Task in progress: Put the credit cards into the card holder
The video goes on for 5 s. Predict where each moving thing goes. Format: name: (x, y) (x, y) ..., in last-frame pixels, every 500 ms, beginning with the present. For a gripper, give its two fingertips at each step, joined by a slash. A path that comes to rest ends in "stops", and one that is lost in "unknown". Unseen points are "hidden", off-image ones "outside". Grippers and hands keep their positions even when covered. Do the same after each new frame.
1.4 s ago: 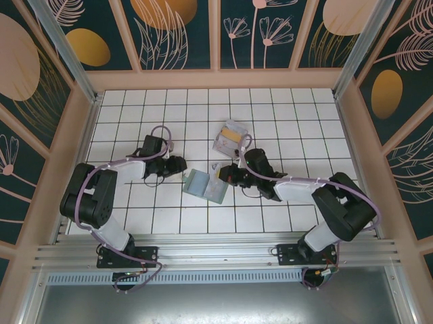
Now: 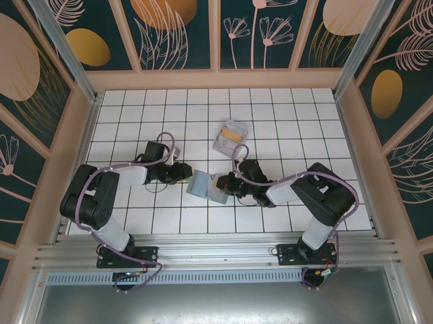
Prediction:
robot's left gripper: (187, 177)/(193, 174) (189, 179)/(189, 179) (189, 177)/(190, 176) (188, 181)/(188, 181) (188, 182)/(188, 181) (187, 182)/(188, 181) stops

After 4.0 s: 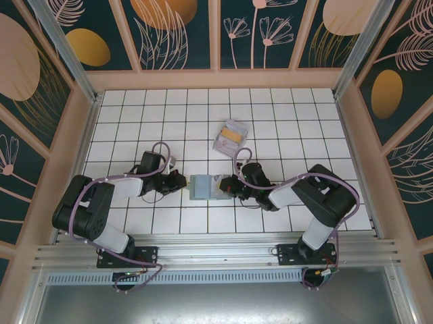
green card holder with clear sleeves: (210, 187) (211, 187) (211, 188) (211, 188) (211, 188) (212, 188) (212, 188) (211, 187) (209, 185) (209, 182) (208, 178)
white patterned credit card: (218, 186) (218, 187) (216, 186) (213, 185) (210, 185) (210, 186) (210, 186) (206, 186) (203, 184) (203, 181) (203, 178)
robot's left gripper: (187, 184)/(188, 184) (187, 185)/(188, 184) (187, 185)/(188, 185) (187, 185)/(188, 185) (187, 185)/(188, 184) (187, 185)/(188, 184) (188, 184)/(188, 184) (188, 184)/(188, 183) (189, 171)/(189, 171) stops
robot's right gripper: (219, 185)/(219, 185) (219, 183)/(219, 183) (217, 185)/(217, 185) (213, 185)/(213, 185) (206, 185)/(206, 185) (212, 181)/(217, 182) (216, 185)/(217, 185) (208, 185)/(208, 185) (210, 177)/(211, 178) (201, 179)/(209, 180) (196, 177)/(205, 178)

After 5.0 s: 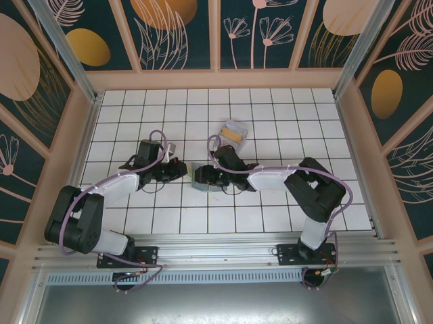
robot's right gripper: (196, 177)/(205, 178) (197, 178)/(205, 180) (197, 179)/(206, 181) (206, 181)/(212, 182) (206, 178)/(210, 179) (203, 178)/(206, 179) (200, 177)/(203, 178) (202, 176)/(207, 177) (200, 173)/(206, 175) stops

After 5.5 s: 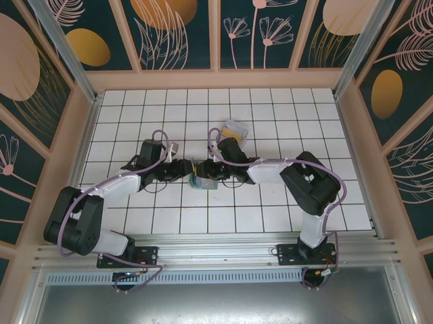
robot's left gripper: (188, 172)/(194, 169) (189, 176)/(195, 173) (190, 177)/(196, 173) (191, 178)/(197, 175) (191, 178)/(197, 174) (191, 178)/(197, 174) (191, 178)/(198, 174) (189, 175)/(197, 171) (190, 177)/(198, 172) (189, 182)/(197, 178) (190, 182)/(195, 180)

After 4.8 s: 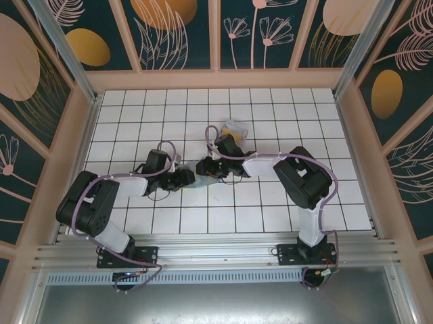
robot's left gripper: (189, 182)/(196, 179) (190, 182)/(194, 180) (190, 182)/(194, 179) (189, 182)/(194, 179) (188, 181)/(195, 178) (184, 179)/(194, 175) (180, 180)/(190, 175) (178, 179)/(184, 176) (178, 178)/(184, 175) (179, 176)/(186, 173) (180, 176)/(186, 172)
robot's right gripper: (196, 172)/(202, 173) (201, 164)/(207, 166) (201, 164)/(208, 166) (199, 162)/(203, 162) (194, 165)/(198, 165) (188, 166)/(191, 167) (185, 167)/(188, 169) (203, 148)/(208, 150) (237, 130)/(248, 131) (236, 126)/(248, 125) (234, 128)/(246, 127)

